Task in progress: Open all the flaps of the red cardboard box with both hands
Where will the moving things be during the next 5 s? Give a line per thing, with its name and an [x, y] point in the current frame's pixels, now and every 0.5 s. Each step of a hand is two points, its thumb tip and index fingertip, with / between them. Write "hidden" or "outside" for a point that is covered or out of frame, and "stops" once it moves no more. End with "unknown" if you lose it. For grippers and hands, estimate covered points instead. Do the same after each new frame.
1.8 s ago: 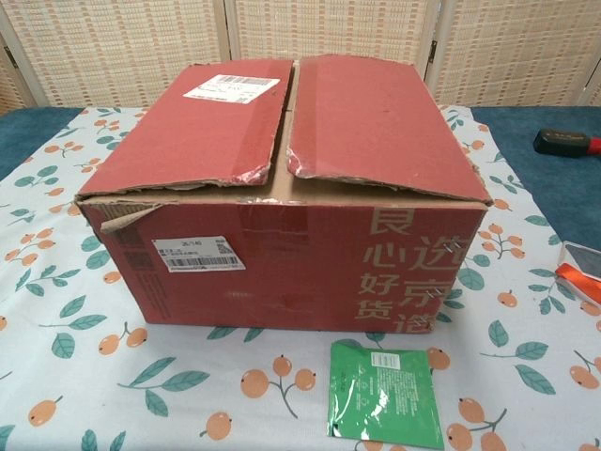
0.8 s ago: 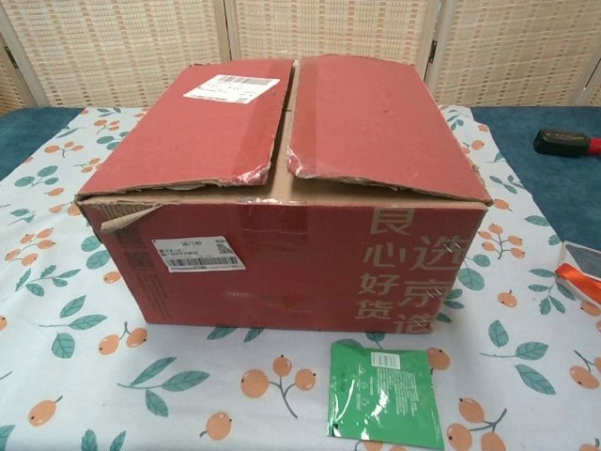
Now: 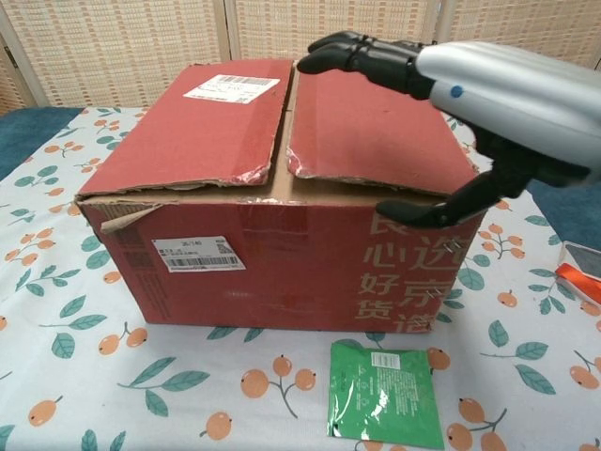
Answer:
red cardboard box: [285, 193] [285, 193] [285, 191] [289, 188] [305, 186] [292, 195] stops
left robot hand: outside outside outside outside outside outside [25, 259]/[74, 132] [112, 227]/[169, 125] [168, 198]/[210, 107] [184, 192]/[219, 97] [190, 193]/[218, 86]
right robot hand: [377, 208]/[297, 67] [305, 197]/[230, 70] [338, 144]/[281, 34] [373, 95]/[333, 0] outside outside outside outside outside outside outside

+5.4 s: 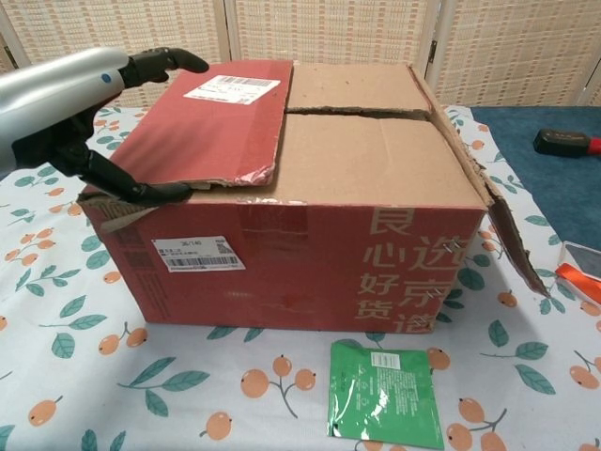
red cardboard box: [292, 195] [292, 193] [291, 189] [269, 178] [287, 196] [287, 196] [287, 196] [287, 196] [287, 196] [287, 184] [287, 175]
left robot hand: [193, 190]/[208, 69] [173, 180]/[194, 62] [148, 142]/[165, 0] [17, 54]/[28, 0] outside outside outside outside outside outside outside
right robot hand: outside outside outside outside outside outside [493, 121]/[426, 26] [404, 118]/[351, 42] [365, 115]/[325, 51] [374, 52]/[338, 17] outside

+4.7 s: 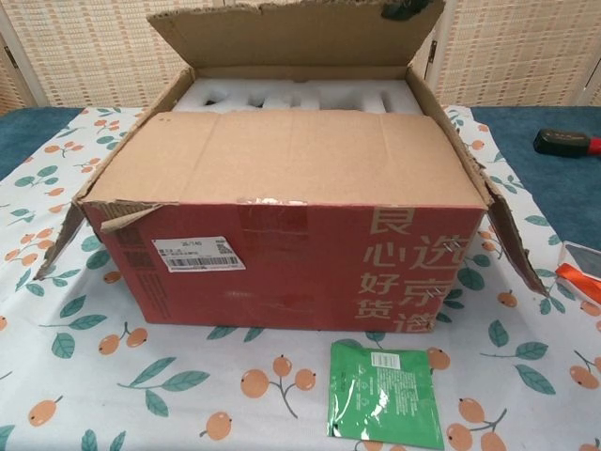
red cardboard box: [287, 176] [287, 174] [287, 187] [287, 195] [287, 195] [287, 195] [287, 195] [287, 180] [286, 184] [286, 262] [285, 240]
right robot hand: [382, 14]/[347, 0] outside outside [365, 39]/[344, 0] [363, 82]/[338, 22] [354, 90]/[326, 34] [356, 86]/[324, 32] outside outside [497, 66]/[477, 18] outside

